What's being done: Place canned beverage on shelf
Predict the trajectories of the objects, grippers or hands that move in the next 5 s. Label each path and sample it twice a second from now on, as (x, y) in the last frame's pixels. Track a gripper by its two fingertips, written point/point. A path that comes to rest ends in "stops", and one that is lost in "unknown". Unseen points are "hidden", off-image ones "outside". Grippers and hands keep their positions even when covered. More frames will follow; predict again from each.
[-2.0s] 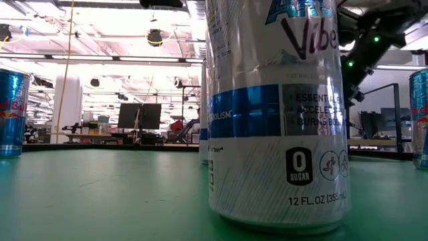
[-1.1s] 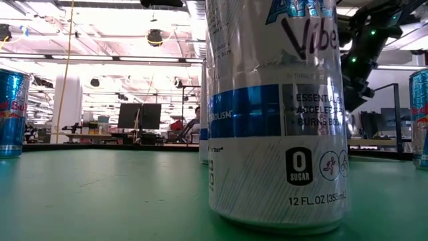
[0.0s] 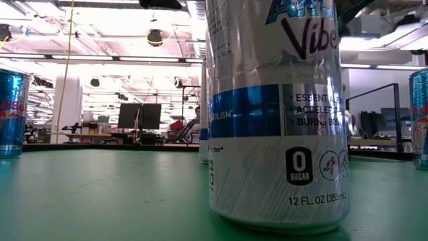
robot's left gripper: (182, 7)/outside (181, 10)/outside (180, 11)/outside (180, 12)/outside (181, 9)/outside (179, 12)/outside (178, 12)/outside (178, 12)/outside (179, 11)/outside (182, 16)/outside (181, 18)/(189, 0)
robot's right gripper: (309, 122)/(322, 123) (303, 134)/(315, 134) (294, 114)/(305, 116) (272, 78)/(285, 85) (273, 93)/(288, 98) (265, 102)/(280, 104) (263, 101)/(281, 103) (267, 87)/(285, 87) (271, 63)/(284, 69) (275, 64)/(274, 71) (279, 91)/(272, 94)

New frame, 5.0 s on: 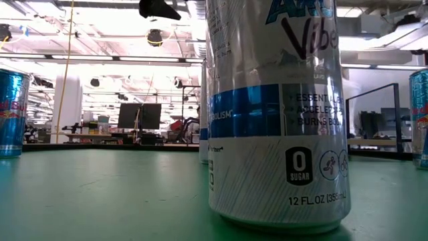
robot's right gripper: (279, 91)/(272, 94) (280, 95)/(273, 97) (281, 99)/(275, 102) (283, 99)/(281, 103) (286, 100)/(290, 104) (286, 101)/(292, 105) (286, 100)/(292, 104) (281, 93)/(289, 98) (278, 75)/(285, 84) (292, 83)/(298, 86) (298, 104)/(299, 104)

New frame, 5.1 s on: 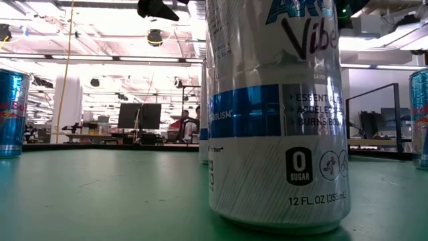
robot's left gripper: (180, 19)/(188, 4) (180, 19)/(188, 4) (180, 19)/(188, 4) (180, 19)/(188, 4) (179, 21)/(187, 6) (179, 21)/(187, 6) (179, 21)/(187, 6) (178, 21)/(187, 5) (157, 35)/(162, 14) (64, 49)/(55, 28) (27, 63)/(4, 48)
robot's right gripper: (297, 103)/(297, 103) (295, 102)/(295, 102) (299, 97)/(300, 97) (261, 55)/(261, 55) (245, 86)/(245, 86) (244, 91)/(244, 91) (245, 92)/(245, 92) (248, 78)/(248, 78) (269, 32)/(269, 33) (269, 28)/(269, 28) (267, 28)/(267, 28)

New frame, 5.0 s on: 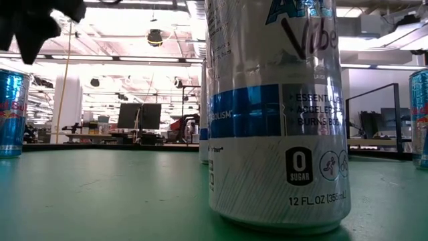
blue Red Bull can: (9, 113) (9, 113) (17, 104) (37, 80) hidden hidden hidden hidden hidden hidden hidden
robot's left gripper: (27, 63)/(4, 48) (23, 81)/outside (12, 92)/outside (15, 84)/(0, 78) (121, 24)/(122, 11) (222, 29)/(227, 18) (240, 81)/(246, 74) (234, 87)/(239, 82) (227, 97)/(230, 93) stops
robot's right gripper: (267, 28)/(267, 28) (268, 29)/(268, 29) (268, 29)/(268, 29) (268, 29)/(268, 29) (282, 40)/(282, 40) (310, 37)/(310, 38) (314, 47)/(314, 47) (310, 46)/(310, 46) stops

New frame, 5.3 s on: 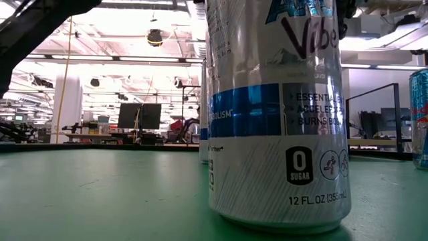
robot's left gripper: (229, 94)/(231, 87) (216, 37)/(219, 26) (177, 28)/(183, 13) (162, 25)/(168, 7) (161, 27)/(168, 10) stops
robot's right gripper: (306, 42)/(306, 43) (272, 12)/(272, 16) (240, 45)/(239, 58) (226, 74)/(226, 85) (223, 77)/(223, 85) (226, 77)/(225, 85) (226, 81)/(225, 85) (225, 80)/(223, 84) (215, 74)/(214, 77) (213, 68)/(212, 75) (215, 69)/(214, 77)

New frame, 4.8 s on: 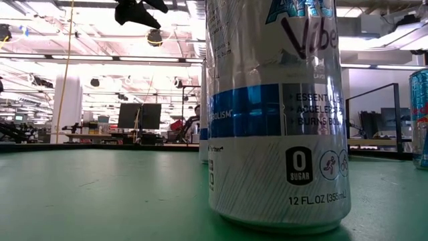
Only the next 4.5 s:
robot's right gripper: (214, 69)/(213, 76) (215, 70)/(215, 79) (227, 87)/(224, 93) (221, 92)/(220, 97) (219, 107)/(219, 111) (218, 105)/(219, 109) (235, 63)/(236, 71) (294, 19)/(294, 30) (302, 59)/(305, 63) (298, 96)/(303, 98)

